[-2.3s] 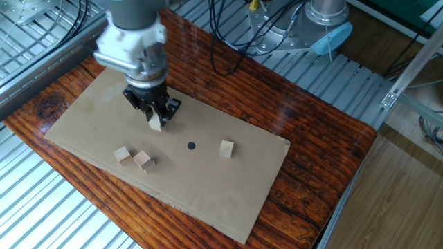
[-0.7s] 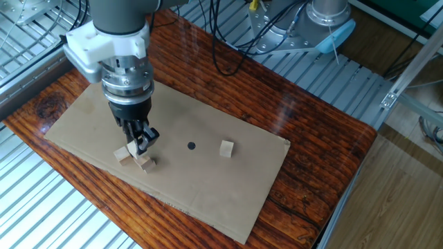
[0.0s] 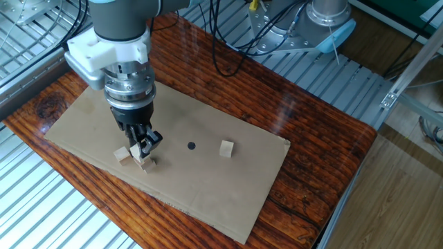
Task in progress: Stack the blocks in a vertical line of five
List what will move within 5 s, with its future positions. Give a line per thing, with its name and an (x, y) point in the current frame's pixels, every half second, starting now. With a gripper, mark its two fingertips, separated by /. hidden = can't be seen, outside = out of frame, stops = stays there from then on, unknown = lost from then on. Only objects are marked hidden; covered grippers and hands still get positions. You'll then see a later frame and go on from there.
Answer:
pale wooden cube: (138, 151) (139, 152) (138, 153) (138, 153) (138, 154) (139, 153) (140, 150) (140, 149) (142, 147) (144, 140) (146, 133)
gripper: (140, 151)/(139, 150) (140, 152)/(139, 152) (139, 153)/(139, 152) (138, 153)/(138, 153) (139, 154)/(138, 153) (140, 152)/(140, 151) (141, 149)/(140, 148) (141, 149)/(141, 148) (142, 146)/(142, 146) (145, 139)/(145, 139) (147, 132)/(147, 132)

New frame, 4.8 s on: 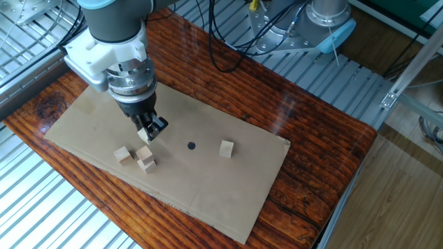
pale wooden cube: (146, 134) (146, 132) (146, 132) (144, 137) (143, 140) (145, 136) (138, 136) (133, 139) stops
gripper: (147, 134)/(146, 134) (147, 131)/(147, 131) (146, 132)/(146, 132) (144, 137)/(144, 137) (144, 140)/(144, 139) (145, 136)/(145, 136) (138, 135)/(138, 134) (134, 139)/(134, 139) (134, 142)/(133, 141) (135, 143)/(134, 143) (134, 138)/(133, 138)

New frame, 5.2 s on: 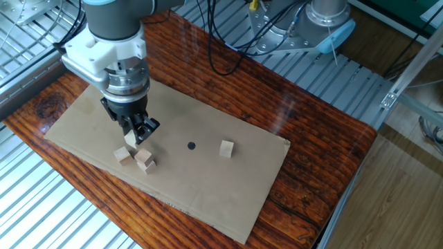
pale wooden cube: (133, 139) (136, 144) (139, 148) (141, 148) stops
gripper: (134, 138)/(134, 138) (137, 144)/(136, 144) (140, 148)/(139, 147) (141, 147)/(141, 147) (142, 148)/(142, 147) (141, 148)/(141, 148) (142, 148)/(142, 148) (143, 149)/(142, 147) (146, 153)/(137, 147) stops

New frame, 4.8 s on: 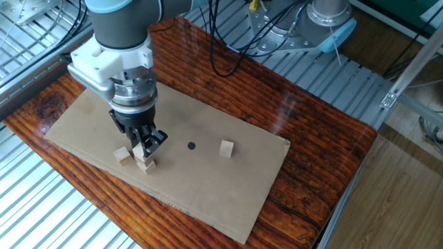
gripper: (146, 154)/(137, 148) (146, 153)/(137, 147) (146, 153)/(137, 146) (148, 153)/(135, 144) (152, 156)/(131, 142) (155, 157)/(127, 139) (155, 157)/(125, 138) (159, 149)/(131, 133) (186, 138)/(157, 122) (219, 143)/(191, 131) (238, 153)/(211, 145)

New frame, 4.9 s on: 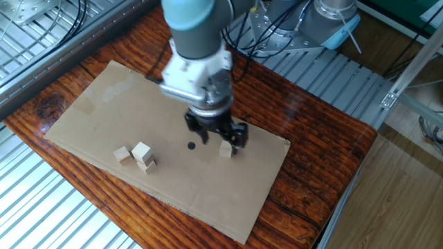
tan wooden cube: (226, 149) (222, 148) (214, 146) (179, 140) (146, 136) (139, 142) (134, 146) (135, 144) (135, 143) (137, 140) (138, 139)
gripper: (234, 150)/(207, 141) (229, 156)/(220, 154) (216, 154)/(216, 154) (185, 148)/(185, 147) (148, 143)/(148, 143) (135, 148)/(134, 147) (135, 152)/(135, 152) (136, 150)/(135, 150) (135, 149)/(135, 149) (137, 147)/(137, 147) (139, 145)/(139, 144)

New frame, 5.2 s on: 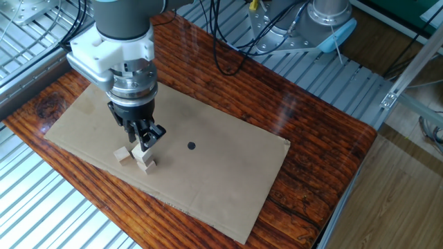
tan wooden cube: (138, 138) (138, 138) (138, 138) (138, 139) (134, 141) (133, 144) (133, 147) (135, 147) (137, 146) stops
gripper: (139, 145)/(139, 144) (140, 144)/(140, 144) (140, 144)/(139, 143) (139, 144)/(139, 144) (135, 146)/(135, 146) (133, 150)/(133, 150) (134, 152)/(133, 152) (139, 156)/(129, 149) (147, 160)/(125, 146) (144, 158)/(119, 143) (119, 163)/(94, 151)

